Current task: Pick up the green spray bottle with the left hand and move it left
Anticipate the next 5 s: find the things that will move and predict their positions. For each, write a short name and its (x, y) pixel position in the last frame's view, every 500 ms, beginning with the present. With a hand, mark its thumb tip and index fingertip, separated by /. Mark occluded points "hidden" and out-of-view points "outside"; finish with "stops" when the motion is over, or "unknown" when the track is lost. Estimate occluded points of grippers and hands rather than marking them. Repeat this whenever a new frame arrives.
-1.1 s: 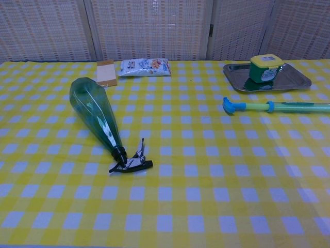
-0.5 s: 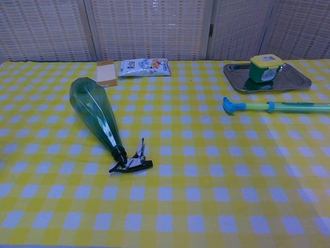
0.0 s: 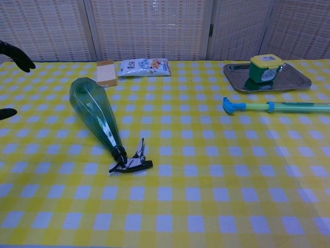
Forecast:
green spray bottle: (102, 121) (102, 121) (102, 121) (102, 121) (102, 121) (102, 119) (102, 117) (96, 108) (89, 95) (60, 75) (30, 70)
left five-fingered robot hand: (16, 111)/(34, 68) (73, 136)/(102, 100) (102, 144)/(135, 118) (112, 149)/(144, 130) (116, 150)/(143, 136) (117, 149)/(139, 137) (114, 147)/(132, 136) (112, 132)/(121, 121) (107, 108)/(111, 92) (72, 65)/(72, 46) (28, 33)/(25, 17)

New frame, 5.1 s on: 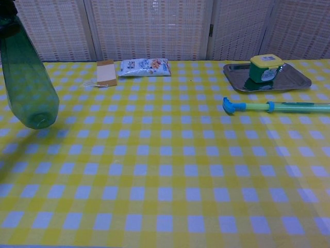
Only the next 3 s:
green spray bottle: (24, 69) (24, 78) (25, 83) (27, 83) (25, 84) (22, 85) (22, 85)
left five-fingered robot hand: (19, 26)/(16, 11) (15, 36)/(10, 22) (17, 45)/(13, 32) (20, 47)/(16, 33) (17, 50)/(12, 26) (9, 50)/(5, 23) outside

